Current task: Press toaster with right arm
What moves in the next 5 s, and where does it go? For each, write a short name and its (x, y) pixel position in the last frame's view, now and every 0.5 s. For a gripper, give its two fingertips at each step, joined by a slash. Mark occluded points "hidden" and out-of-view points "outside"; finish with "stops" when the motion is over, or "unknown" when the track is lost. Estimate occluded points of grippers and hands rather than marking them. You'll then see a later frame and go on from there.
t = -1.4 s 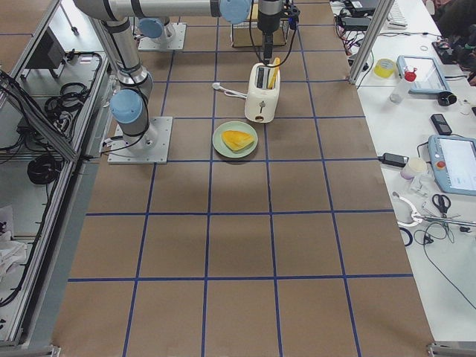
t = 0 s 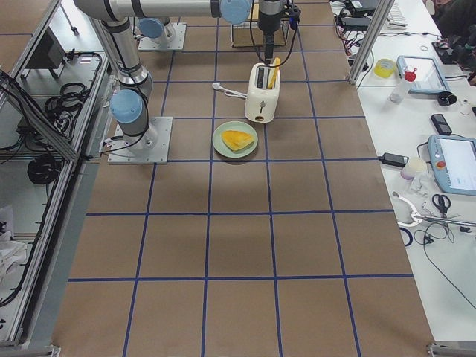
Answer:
robot gripper: (267, 62)/(269, 62) (270, 66)/(272, 66) (272, 72)/(275, 72) (275, 85)/(278, 85) (278, 97)/(280, 97) (271, 103)/(273, 103) (268, 106)/(271, 106) (266, 109)/(268, 109) (264, 109)/(266, 109) stops

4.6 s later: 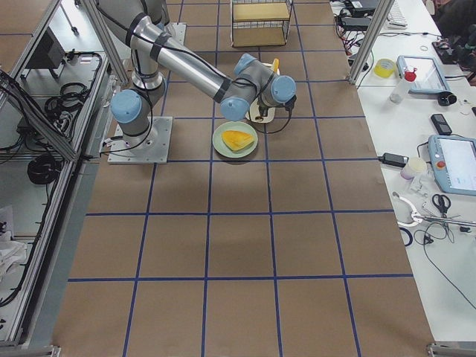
robot gripper: (261, 109)/(263, 109) (261, 112)/(264, 112) (262, 115)/(264, 115) (261, 117)/(264, 117) (262, 116)/(264, 116) (265, 110)/(267, 110) (267, 103)/(270, 103) (270, 87)/(272, 87) (272, 70)/(274, 70) (273, 63)/(276, 63) (273, 62)/(276, 62)

